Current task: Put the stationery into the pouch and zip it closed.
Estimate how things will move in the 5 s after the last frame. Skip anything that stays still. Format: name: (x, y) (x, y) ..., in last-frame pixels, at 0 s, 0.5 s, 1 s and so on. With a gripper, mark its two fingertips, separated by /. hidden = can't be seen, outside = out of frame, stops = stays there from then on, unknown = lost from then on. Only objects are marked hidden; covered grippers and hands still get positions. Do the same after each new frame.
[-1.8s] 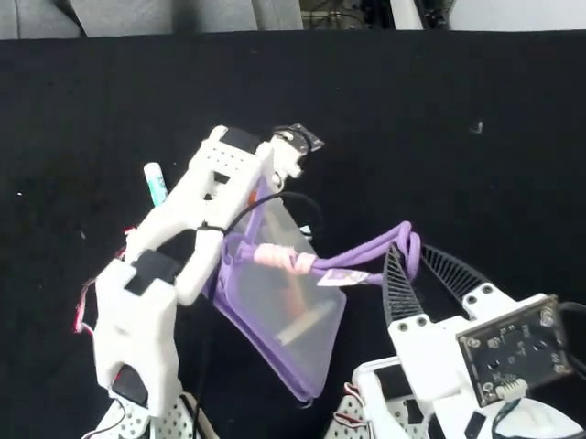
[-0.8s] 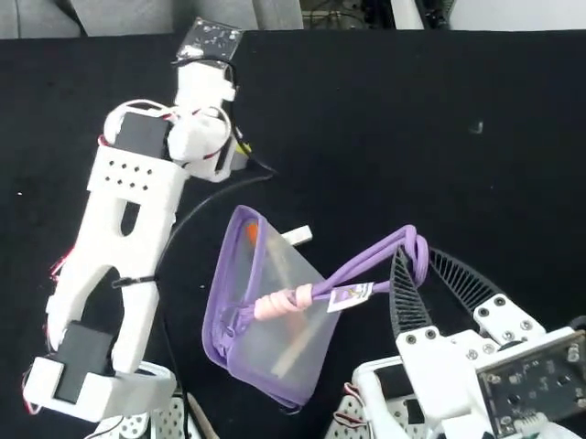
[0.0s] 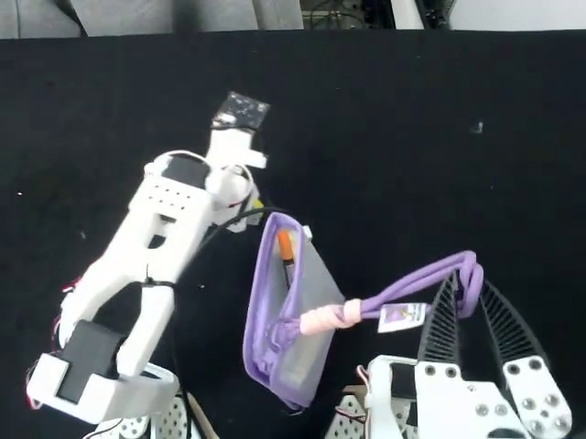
translucent purple zipper pouch: (291, 311) (292, 311) (294, 311) (301, 314) (305, 315) (302, 311) stops
white rectangular eraser box: (287, 241) (287, 241) (287, 241) (292, 248) (293, 252) (287, 240) hidden hidden (155, 71) (151, 119) (190, 190)
left gripper: (227, 219)/(258, 220) (233, 226)/(263, 224) (251, 237)/(279, 236) (272, 247)/(297, 256) (278, 248)/(294, 264) (272, 238)/(283, 252) (233, 165)/(249, 172) (187, 95)/(210, 95) (153, 93)/(179, 91) (148, 141)/(181, 135) (186, 199)/(226, 198)
right gripper: (455, 271)/(479, 275) (460, 277)/(485, 284) (462, 279)/(488, 288) stops

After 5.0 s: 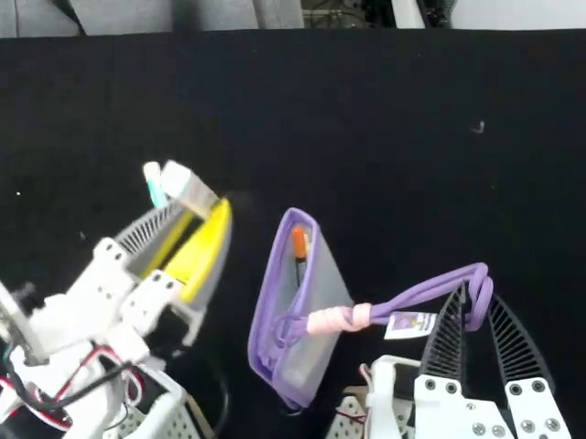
white rectangular eraser box: (190, 190) (241, 215) (286, 234) (305, 233) (301, 230) (283, 223) (265, 217) (260, 240) (264, 283) (263, 262) (262, 255)
left gripper: (186, 199)/(226, 198) (234, 219)/(271, 226) (273, 235)/(308, 249) (279, 234)/(310, 253) (268, 231)/(297, 251) (247, 226)/(276, 243) (226, 221)/(254, 235) (223, 238)/(249, 255) (232, 272)/(255, 294) (235, 253)/(258, 273) (238, 245)/(261, 266)

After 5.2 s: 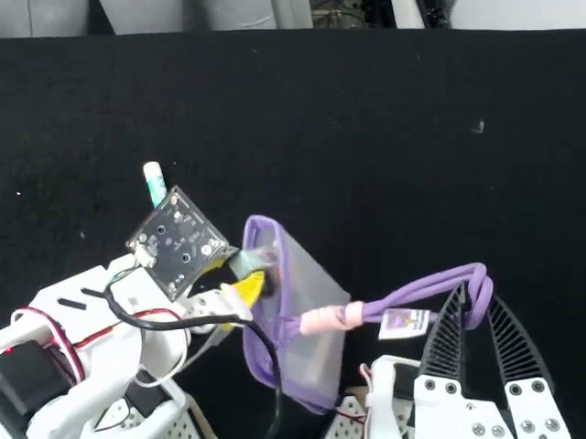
white rectangular eraser box: (262, 261) (287, 282) hidden hidden hidden hidden hidden hidden hidden hidden hidden
white and green glue stick: (159, 194) (159, 194) (159, 194) (159, 194) (159, 194) (158, 195) (155, 196) (152, 190) (177, 102) (181, 20) (154, 78)
left gripper: (241, 249)/(264, 271) (235, 241)/(264, 262) (114, 174)/(148, 168) (105, 160)/(145, 155) (121, 181)/(159, 176) (130, 190)/(162, 185) (138, 191)/(162, 188) (140, 183)/(162, 181) (168, 94)/(192, 91) (170, 20)/(200, 16) (139, 80)/(177, 73)

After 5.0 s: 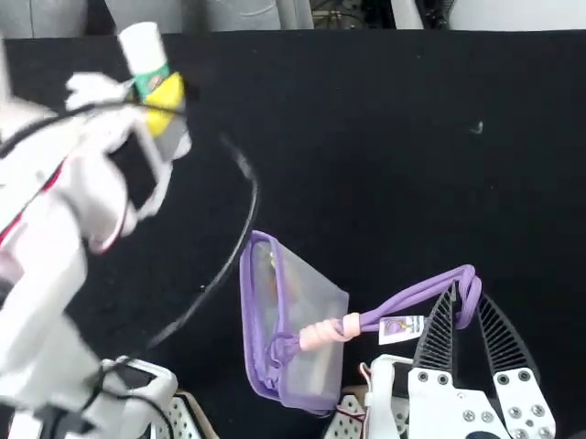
translucent purple zipper pouch: (293, 324) (293, 324) (293, 324) (293, 324) (294, 324) (296, 325) (293, 326) (297, 322) (321, 307) (342, 274) (337, 224)
white and green glue stick: (154, 78) (154, 129) (154, 180) (205, 208) (238, 227) (262, 243) (266, 276) (275, 292) (316, 280) (350, 267) hidden
left gripper: (139, 80)/(177, 73) (135, 127)/(173, 120) (131, 174)/(168, 166) (184, 200)/(221, 200) (220, 217)/(256, 224) (247, 230)/(281, 243) (253, 229)/(290, 246) (170, 205)/(209, 209) (63, 186)/(101, 168) (87, 203)/(116, 182) (97, 209)/(124, 187)
right gripper: (454, 282)/(479, 291) (454, 282)/(479, 291) (454, 282)/(479, 291) (454, 282)/(479, 291) (454, 282)/(479, 291) (454, 282)/(479, 291) (454, 282)/(479, 291) (458, 258)/(483, 264) (461, 183)/(486, 184) (428, 94)/(456, 93) (359, 22)/(390, 18)

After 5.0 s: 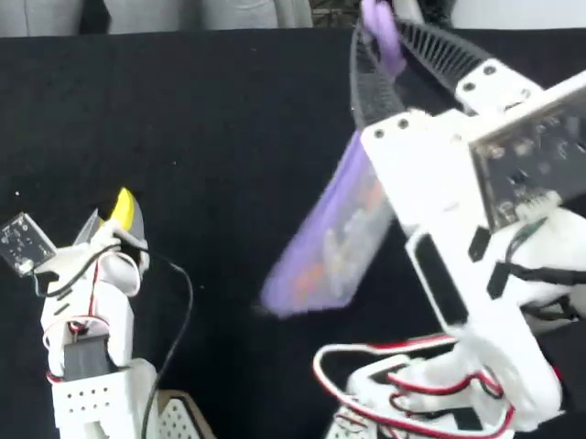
translucent purple zipper pouch: (337, 224) (316, 231) (269, 256) (268, 237) (270, 223) (272, 209) (273, 201) (271, 199) (268, 198) (256, 196) (243, 193)
white rectangular eraser box: (353, 249) (352, 252) hidden (286, 257) (286, 246) (286, 235) (286, 230) (284, 233) hidden hidden hidden
white and green glue stick: hidden (338, 139) (269, 152) (295, 174) hidden hidden hidden hidden hidden hidden hidden
left gripper: (97, 209)/(124, 187) (99, 209)/(125, 188) (99, 209)/(125, 188) (106, 209)/(134, 191) (142, 209)/(174, 201) (179, 209)/(215, 212) (211, 189)/(255, 200) (233, 176)/(275, 194) (245, 181)/(286, 203) (236, 188)/(269, 205) (227, 196)/(253, 208)
right gripper: (359, 22)/(390, 18) (325, 0)/(358, 0) (273, 0)/(311, 0) (246, 1)/(278, 0) (248, 3)/(277, 0) (249, 6)/(275, 0) (250, 9)/(274, 0) (240, 14)/(263, 0) (233, 20)/(256, 5) (233, 30)/(257, 15) (234, 40)/(258, 25)

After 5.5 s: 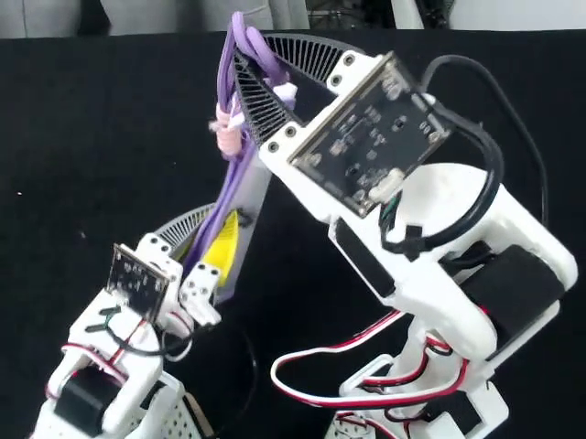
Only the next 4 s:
translucent purple zipper pouch: (231, 190) (223, 173) (219, 156) (197, 112) (146, 96) (124, 99) (134, 97) (179, 91) (190, 91)
white rectangular eraser box: hidden hidden hidden (212, 99) (181, 119) (165, 119) (165, 119) hidden hidden
white and green glue stick: (255, 123) (242, 107) (237, 85) (209, 32) (148, 11) (123, 9) (134, 9) (183, 9) (196, 7)
left gripper: (218, 203)/(236, 210) (203, 184)/(221, 187) (198, 170)/(218, 172) (174, 154)/(196, 152) (125, 152)/(151, 146) (103, 155)/(134, 140) (112, 158)/(144, 142) (153, 167)/(186, 153) (160, 168)/(191, 157)
right gripper: (234, 49)/(259, 35) (267, 80)/(304, 57) (266, 127)/(325, 81) (225, 165)/(258, 112) (203, 174)/(223, 126) (212, 197)/(256, 155) (299, 172)/(383, 98) (221, 63)/(317, 20) (135, 73)/(229, 37)

